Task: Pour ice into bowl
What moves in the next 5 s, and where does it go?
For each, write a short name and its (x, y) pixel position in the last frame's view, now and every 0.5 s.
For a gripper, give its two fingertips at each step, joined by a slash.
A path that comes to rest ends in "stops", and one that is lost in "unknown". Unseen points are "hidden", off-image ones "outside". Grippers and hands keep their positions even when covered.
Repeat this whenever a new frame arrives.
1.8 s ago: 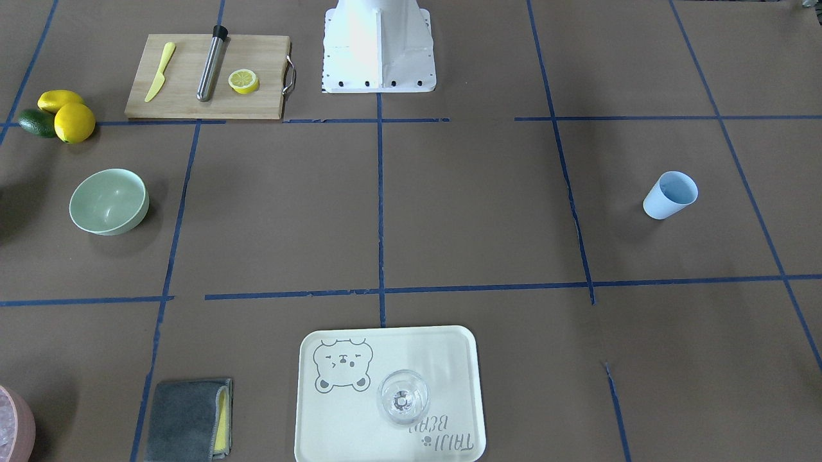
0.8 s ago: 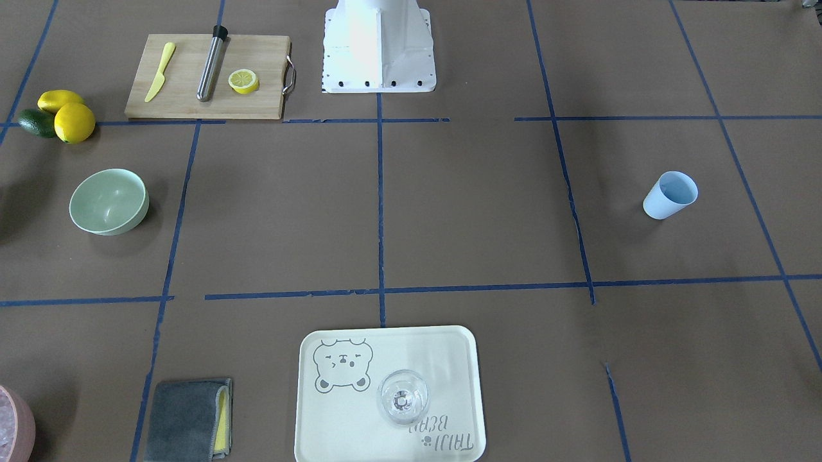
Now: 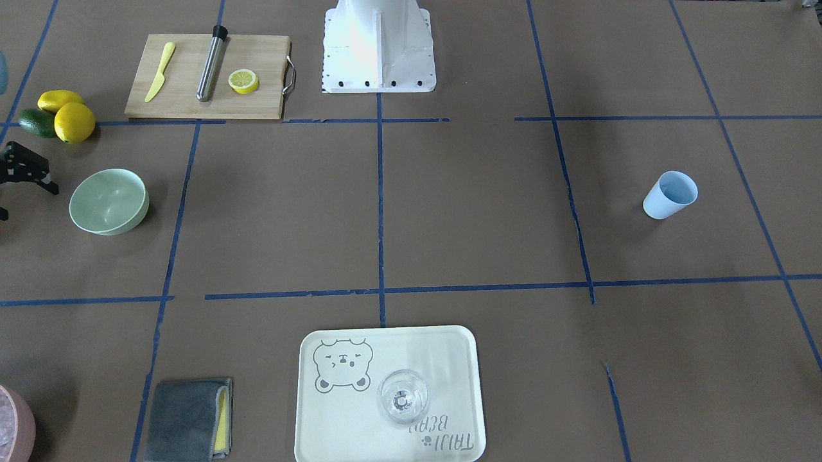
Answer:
green bowl: (109, 201) (119, 202) (129, 203) (190, 203) (297, 203) (403, 203) (459, 202) (465, 200) stops
robot's right gripper: (55, 193)/(8, 217) (106, 221)/(63, 239) (101, 230)/(95, 233) (144, 225)/(141, 226) (279, 230)/(277, 231) (390, 229)/(388, 229) (441, 211)/(438, 212) (463, 203)/(431, 211) (414, 210)/(364, 223) (223, 243)/(164, 266) outside

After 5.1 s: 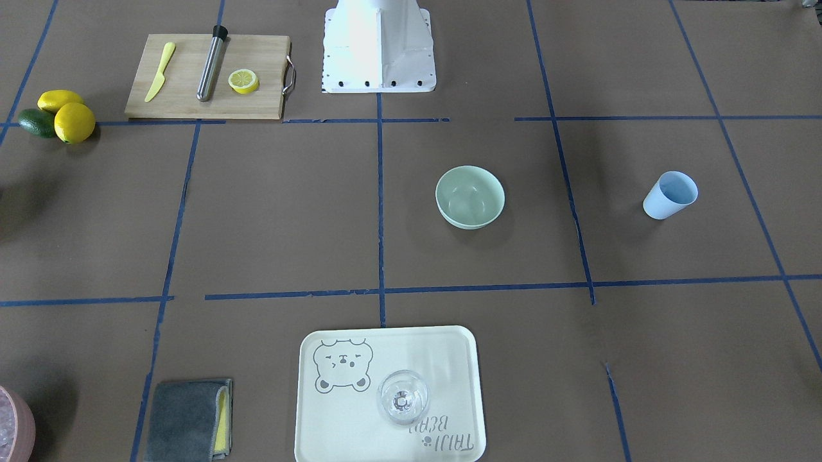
robot's left gripper: outside (808, 189)/(753, 164) (777, 167)/(724, 152) (781, 161)/(727, 155) (745, 161)/(697, 158) (710, 170)/(666, 168) (689, 178)/(646, 176) (688, 182)/(645, 180) (693, 186)/(650, 185) (691, 192)/(649, 191) (694, 204)/(652, 205)

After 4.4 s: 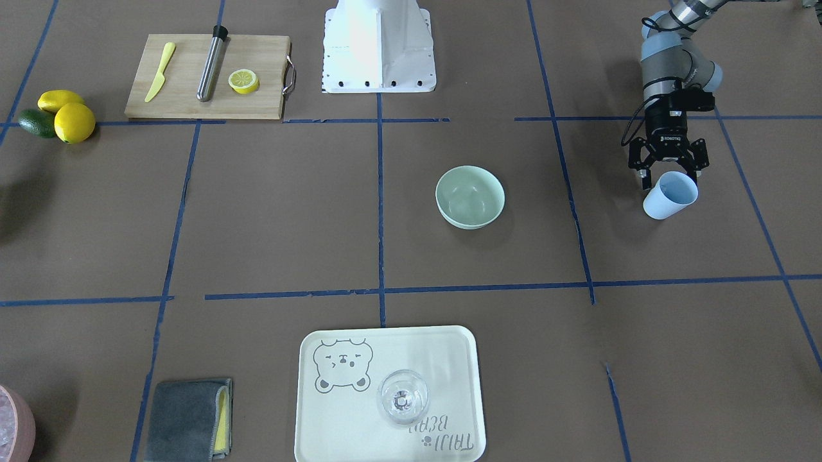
light blue cup: (670, 195) (672, 196) (674, 197) (669, 196) (658, 193) (626, 189) (579, 185) (538, 183) (531, 188) (523, 192) (523, 192)
robot's left gripper: (691, 190)/(649, 190) (692, 202)/(650, 203) (698, 209)/(656, 211) (692, 213)/(651, 215) (675, 216)/(645, 216) (628, 201)/(594, 196) (575, 199)/(539, 193) (559, 206)/(526, 206) (553, 205)/(528, 210) (535, 208)/(520, 216) (532, 207)/(524, 216)

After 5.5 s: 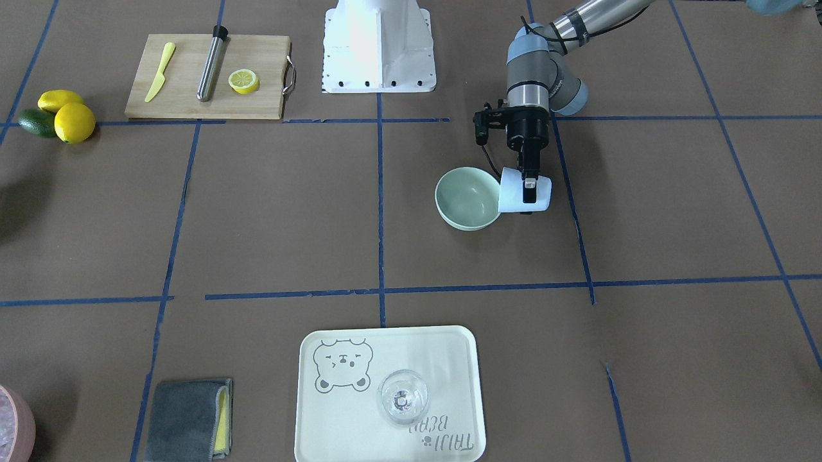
light blue cup: (524, 191) (523, 189) (521, 188) (519, 186) (523, 178) (522, 162) (508, 136) (495, 109) (504, 93) (564, 101) (625, 108)
robot's left gripper: (529, 204)/(526, 214) (528, 202)/(527, 213) (526, 200)/(529, 211) (523, 197)/(526, 209) (524, 195)/(526, 207) (535, 171)/(525, 188) (520, 152)/(490, 158) (492, 128)/(458, 114) (502, 124)/(469, 109) (553, 138)/(521, 125) (627, 138)/(596, 122)

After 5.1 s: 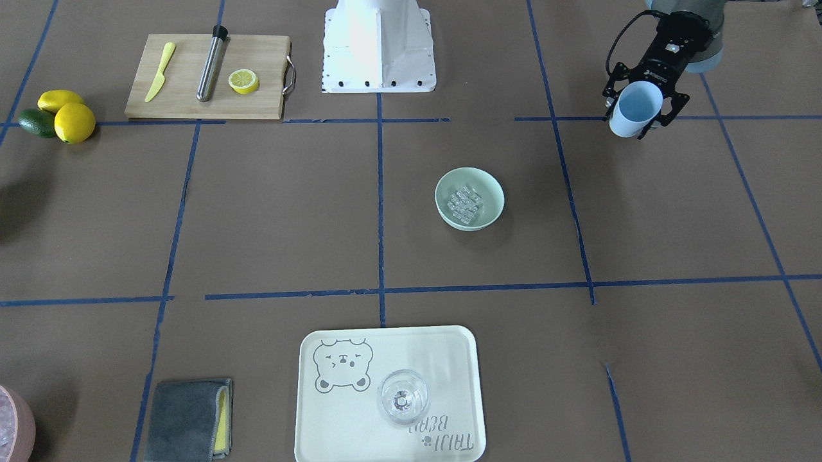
light blue cup: (635, 109) (662, 132) (689, 156) (707, 179) (697, 188) (686, 195) (676, 200) stops
robot's left gripper: (637, 137)/(605, 121) (665, 155)/(634, 140) (694, 186)/(664, 181) (717, 200)/(687, 200) (706, 208)/(676, 209) (688, 218)/(658, 219) (687, 219)/(655, 220) (690, 216)/(650, 218) (696, 212)/(655, 213) (704, 205)/(662, 206) (702, 203)/(658, 203)

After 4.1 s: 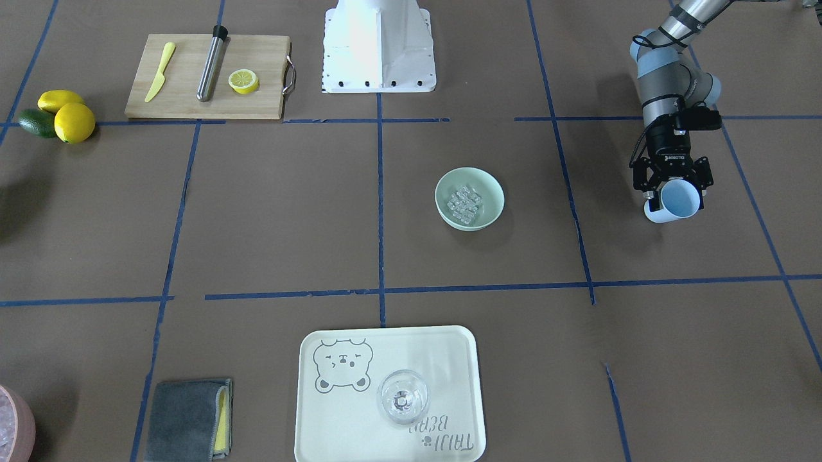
robot's left gripper: (698, 210)/(657, 211) (704, 204)/(662, 205) (704, 204)/(659, 203) (739, 217)/(687, 213) (819, 226)/(754, 217) outside outside outside outside outside outside
robot's right gripper: outside outside outside outside outside outside outside (164, 161)/(113, 188) (322, 144)/(273, 164) (401, 156)/(352, 167) (453, 185)/(411, 191)

